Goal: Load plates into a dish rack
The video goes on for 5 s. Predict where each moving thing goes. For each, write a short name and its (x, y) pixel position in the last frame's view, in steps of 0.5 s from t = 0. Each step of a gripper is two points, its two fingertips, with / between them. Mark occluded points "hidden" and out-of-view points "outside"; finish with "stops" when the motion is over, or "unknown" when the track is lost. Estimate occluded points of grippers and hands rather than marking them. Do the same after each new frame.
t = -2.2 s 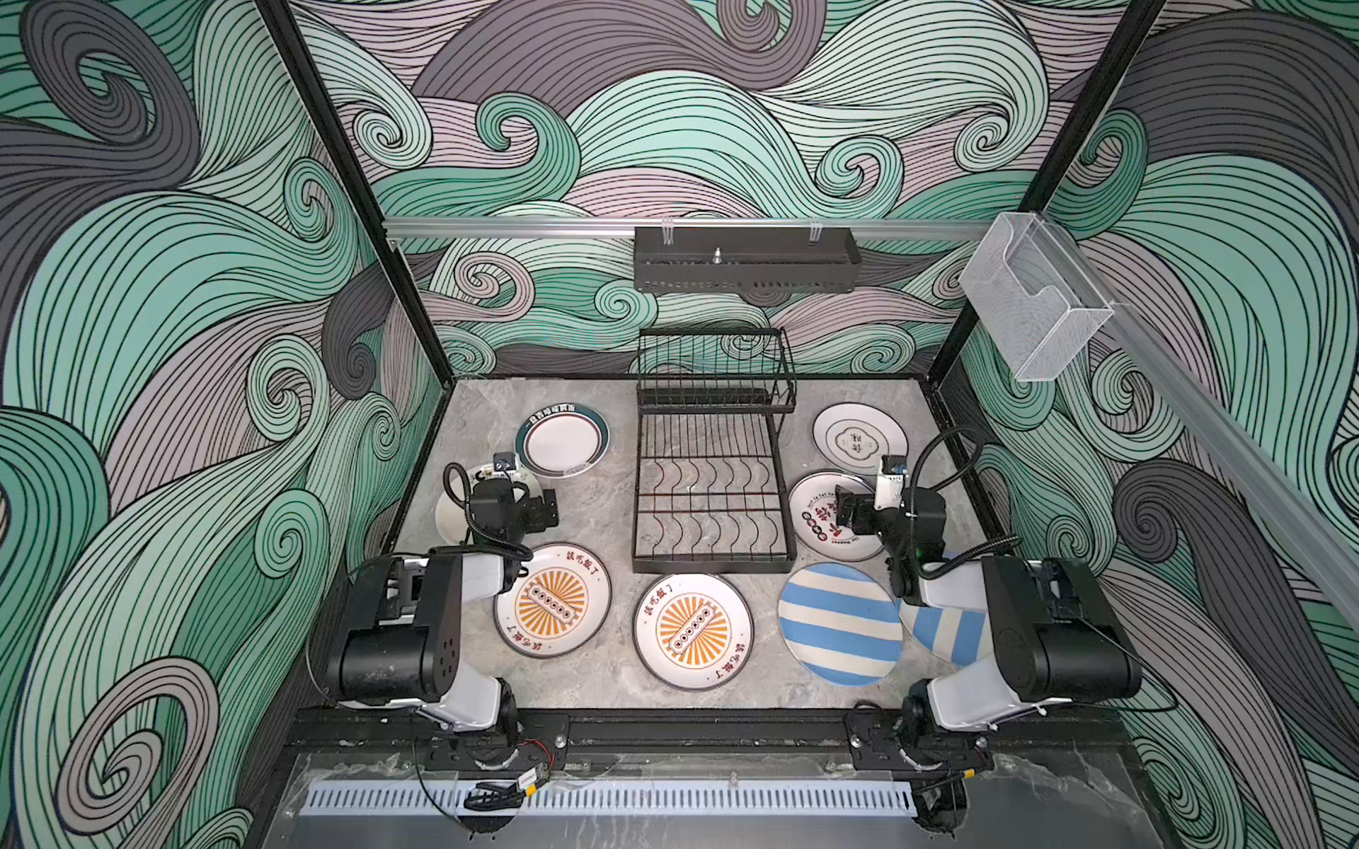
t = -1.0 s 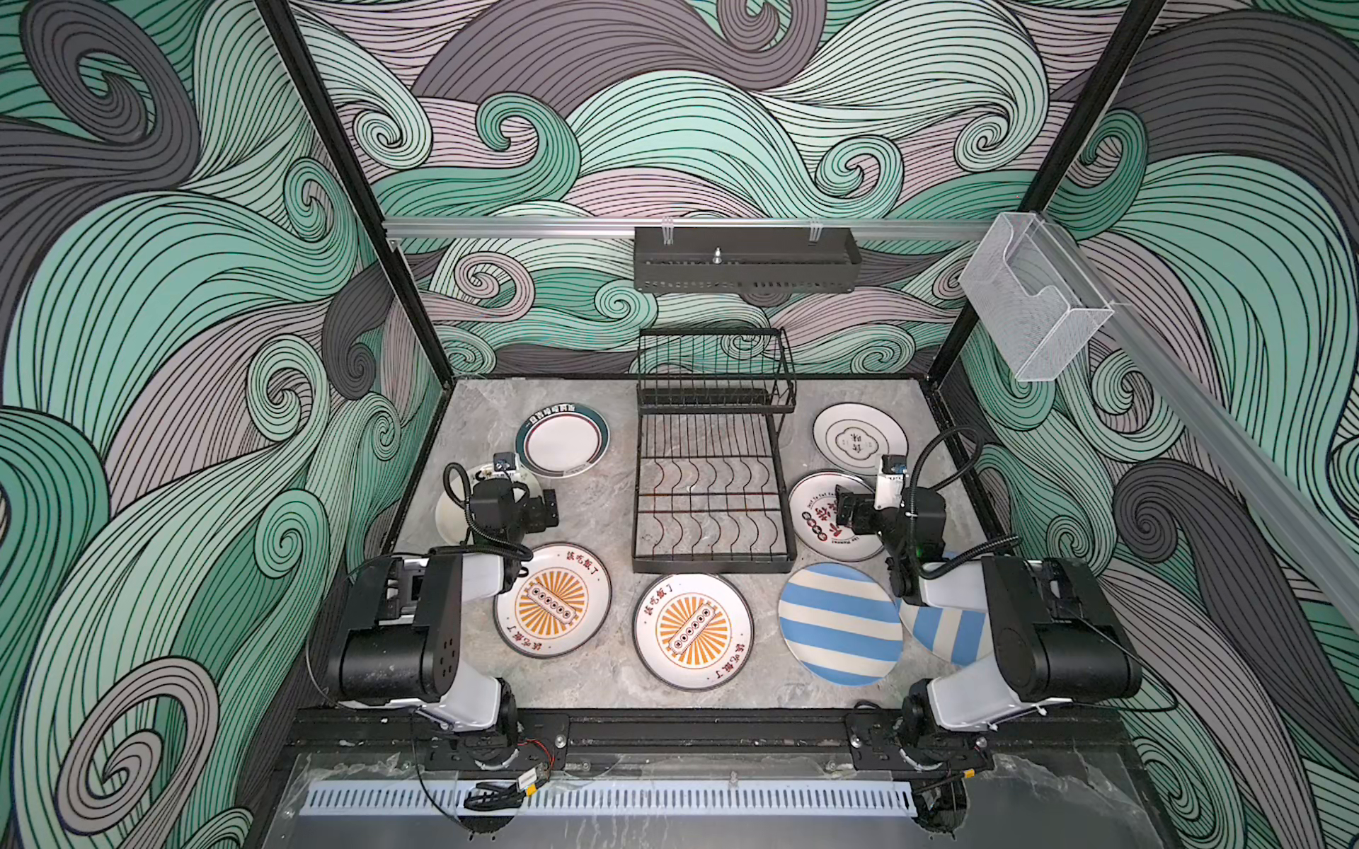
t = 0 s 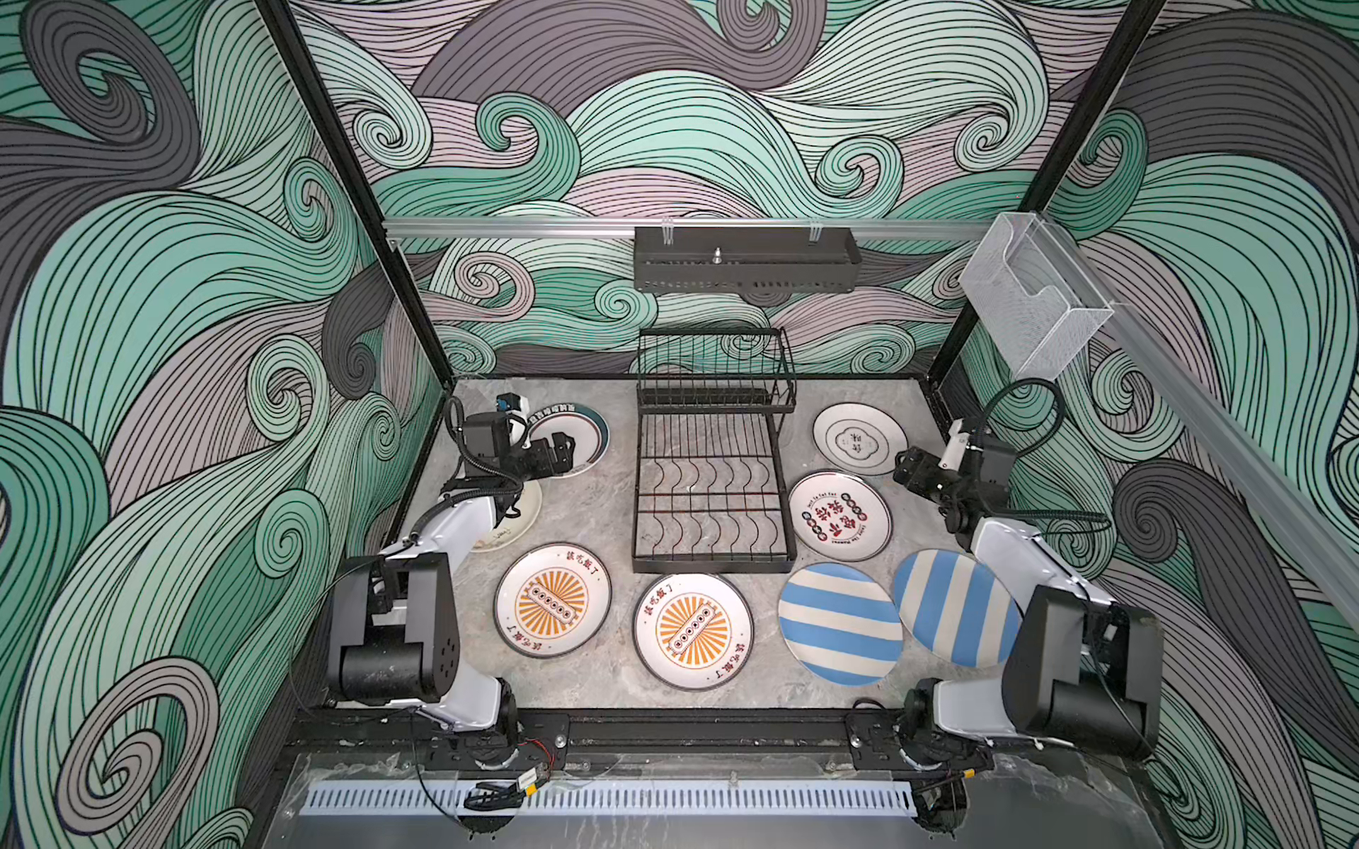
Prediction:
robot's left gripper: (528, 451)/(572, 442) (548, 451)/(592, 444) (554, 455)/(596, 447) (552, 456)/(595, 448) (552, 454)/(595, 448) (552, 454)/(595, 448) (553, 454)/(596, 448) (557, 454)/(598, 449) (560, 454)/(601, 450) (567, 457)/(608, 453) (578, 464)/(618, 462)
robot's right gripper: (896, 456)/(933, 473) (899, 467)/(920, 492) (894, 461)/(912, 485) (887, 458)/(901, 479) (887, 461)/(897, 476) (888, 454)/(896, 469) (891, 462)/(892, 465) (900, 466)/(901, 468) (912, 452)/(912, 454) (899, 467)/(899, 469) (918, 465)/(920, 466)

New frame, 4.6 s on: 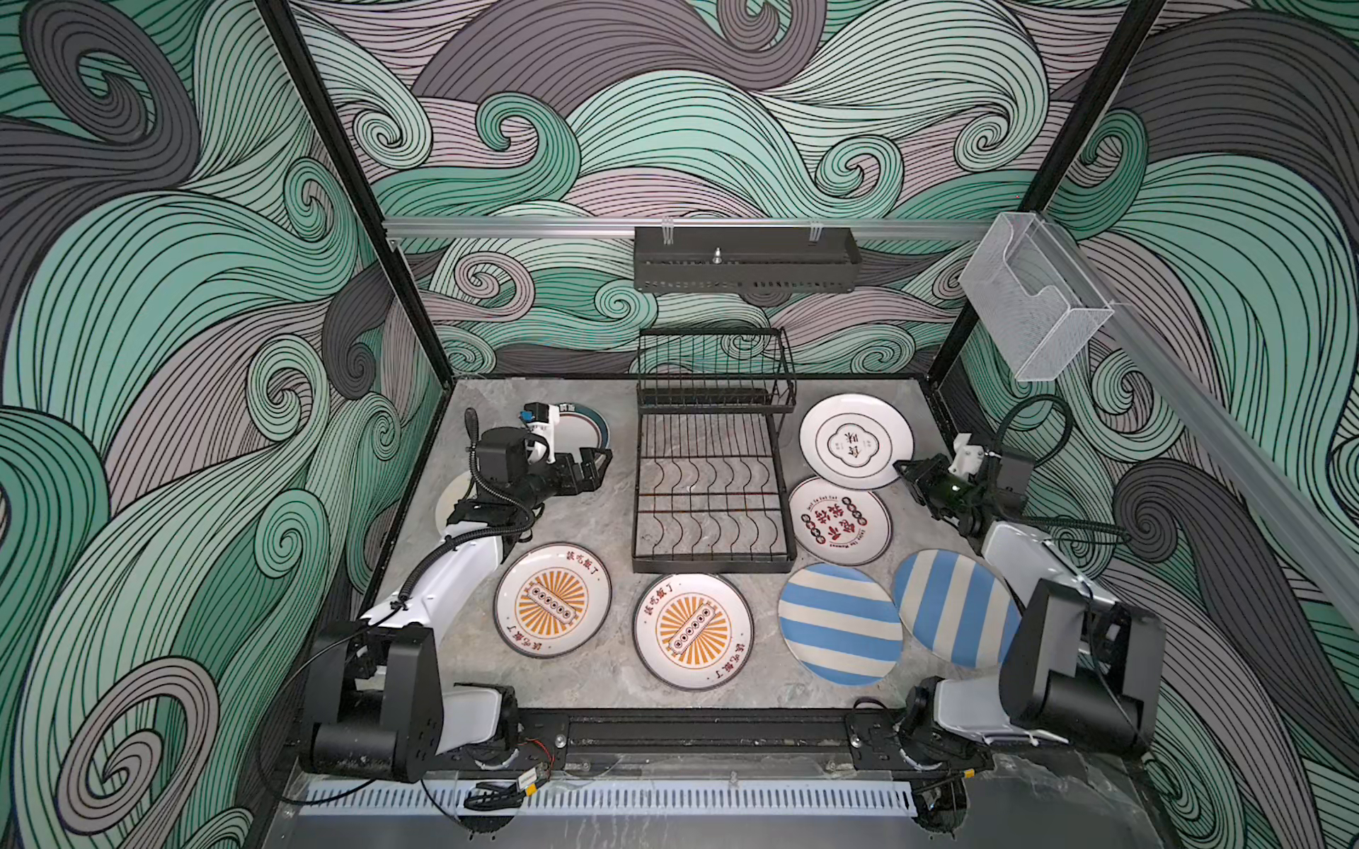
white plate with black emblem: (856, 441) (882, 420) (901, 395) (861, 359) (828, 335) (808, 330) (791, 328) (777, 327) hidden hidden hidden
robot's left gripper: (570, 457)/(611, 454) (581, 465)/(621, 464) (598, 481)/(638, 481) (604, 488)/(645, 489) (601, 495)/(643, 496) (603, 512)/(645, 514) (610, 518)/(652, 523) stops
robot's right gripper: (896, 464)/(897, 466) (927, 460)/(929, 461) (956, 408)/(959, 409) (914, 362)/(917, 362) (871, 329)/(875, 329) (845, 317)/(849, 316) (823, 317)/(826, 316) (822, 315)/(825, 314) (822, 311)/(825, 310) (813, 326)/(816, 326) (808, 335)/(811, 335)

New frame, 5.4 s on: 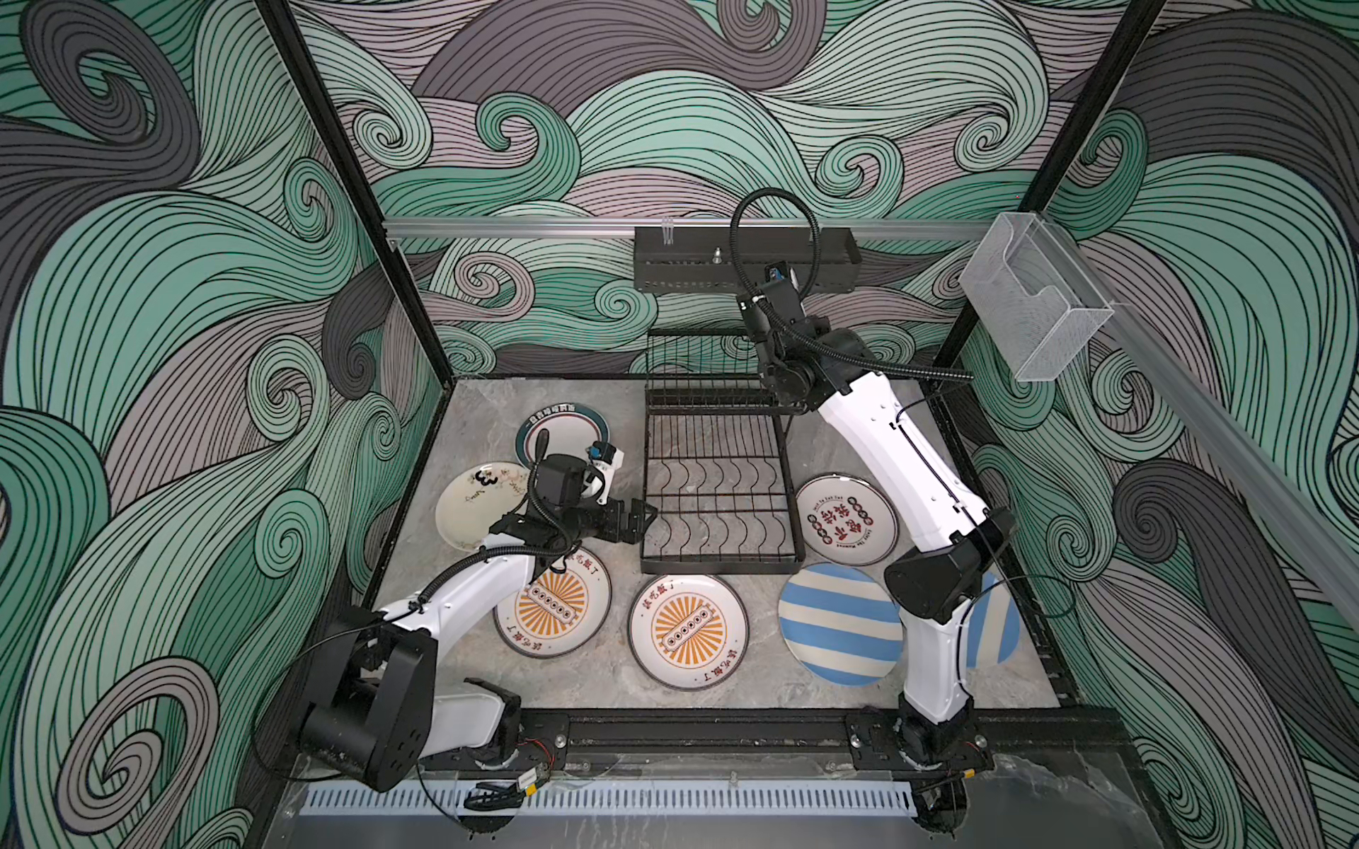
white plate with black emblem: hidden (777, 344) (784, 344) (784, 344) (781, 343) (765, 341) (752, 340) stops
robot's right gripper: (797, 334)/(813, 331) (774, 348)/(820, 336) (870, 381)/(924, 383) (826, 444)/(862, 455) (793, 417)/(823, 428) (778, 400)/(808, 410) (763, 388)/(792, 398) (825, 380)/(867, 387) (774, 376)/(816, 372) (754, 354)/(787, 348) (766, 356)/(773, 354)

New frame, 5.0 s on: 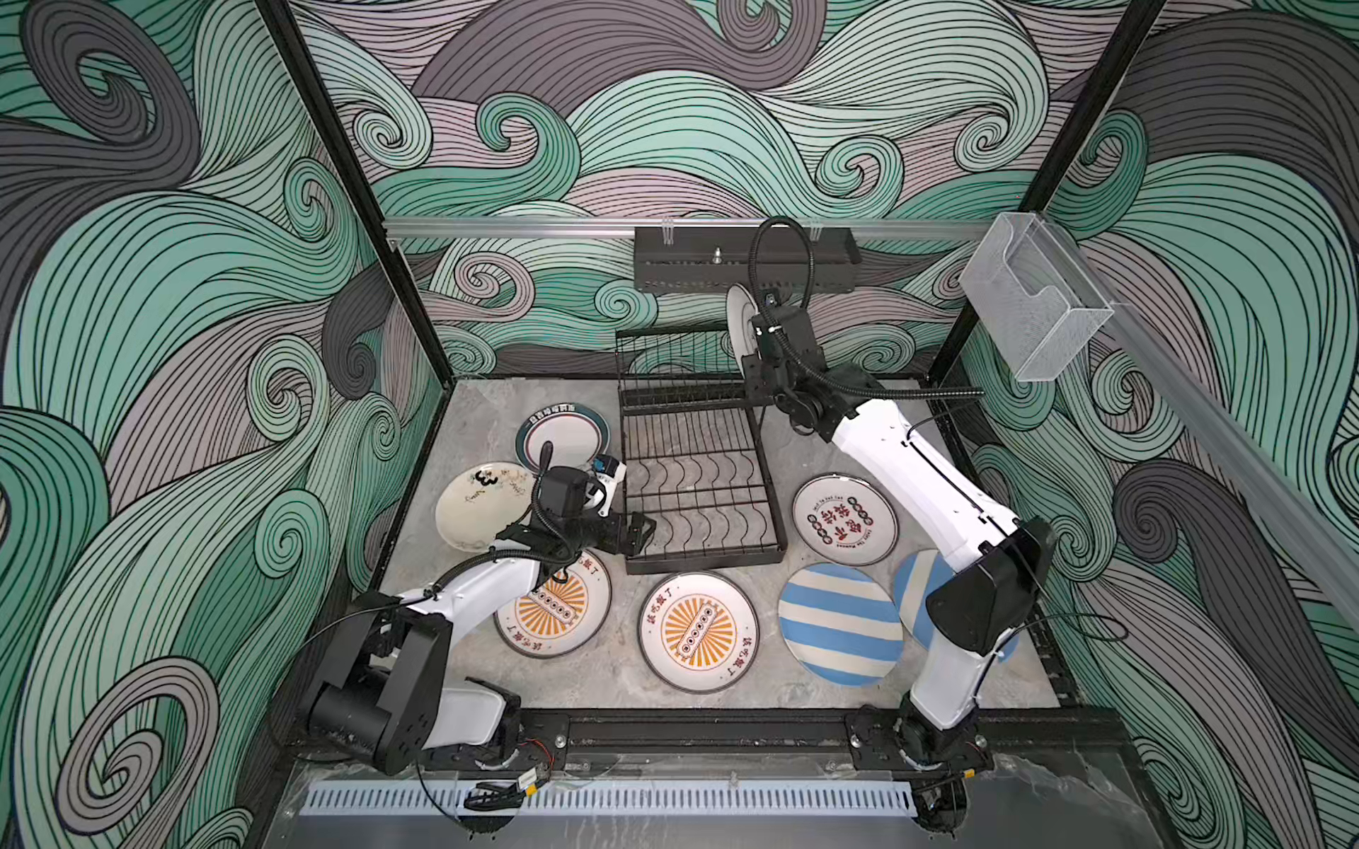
robot's right gripper: (766, 356)/(773, 354) (779, 340)/(781, 339) (796, 322)/(799, 321) (791, 336)/(794, 336) (785, 338)/(788, 338) (774, 351)/(781, 350) (758, 360)/(796, 353) (768, 382)/(808, 377) (761, 370)/(792, 367) (769, 372)/(779, 372) (786, 360)/(789, 360)

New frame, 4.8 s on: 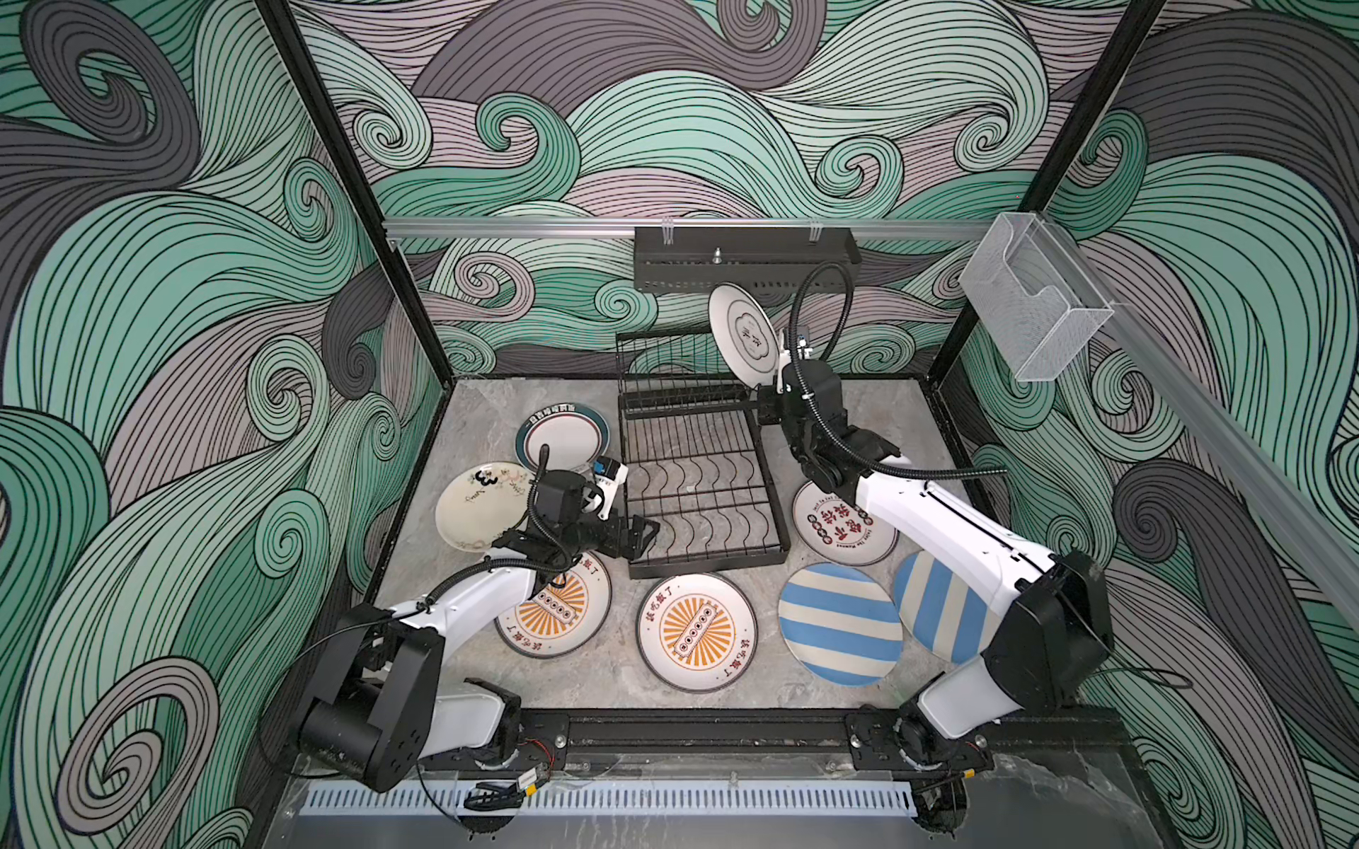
robot's left gripper: (619, 513)/(659, 528) (619, 513)/(659, 528) (619, 513)/(659, 528) (619, 511)/(659, 527) (620, 509)/(660, 525) (621, 511)/(661, 528) (622, 512)/(662, 529) (622, 512)/(662, 529) (622, 512)/(662, 529) (622, 512)/(661, 529) (588, 495)/(637, 502)
robot's right gripper: (777, 373)/(781, 373) (796, 340)/(799, 340) (798, 339)/(800, 339) (801, 317)/(804, 316) (775, 315)/(777, 314) (783, 305)/(786, 304) (776, 313)/(778, 312) (781, 318)/(783, 317) (782, 336)/(792, 333) (769, 339)/(801, 330) (801, 344)/(854, 335)

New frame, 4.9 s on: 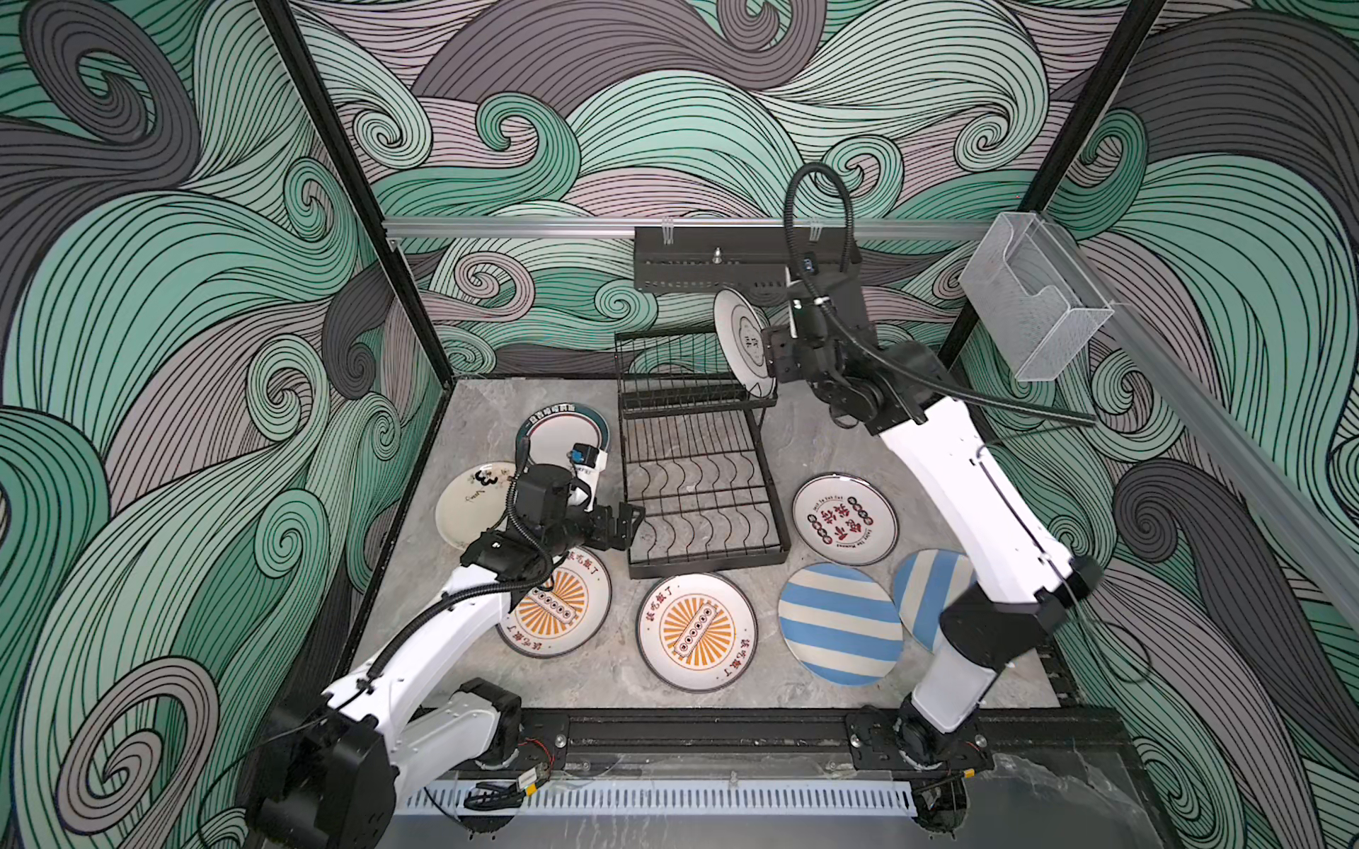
robot's left gripper: (598, 502)/(644, 512) (600, 395)/(644, 400) (717, 366)/(765, 380) (746, 329)/(789, 341) (755, 350)/(783, 359) (758, 357)/(771, 361) (757, 349)/(770, 351) (764, 333)/(777, 334) (766, 347)/(770, 347) (758, 352)/(761, 352) (751, 356)/(753, 357)
robot's right gripper: (776, 337)/(827, 326) (854, 431)/(903, 432) (846, 482)/(891, 487) (850, 489)/(896, 494) (852, 490)/(897, 495) (848, 490)/(891, 496) (847, 488)/(890, 494) stops

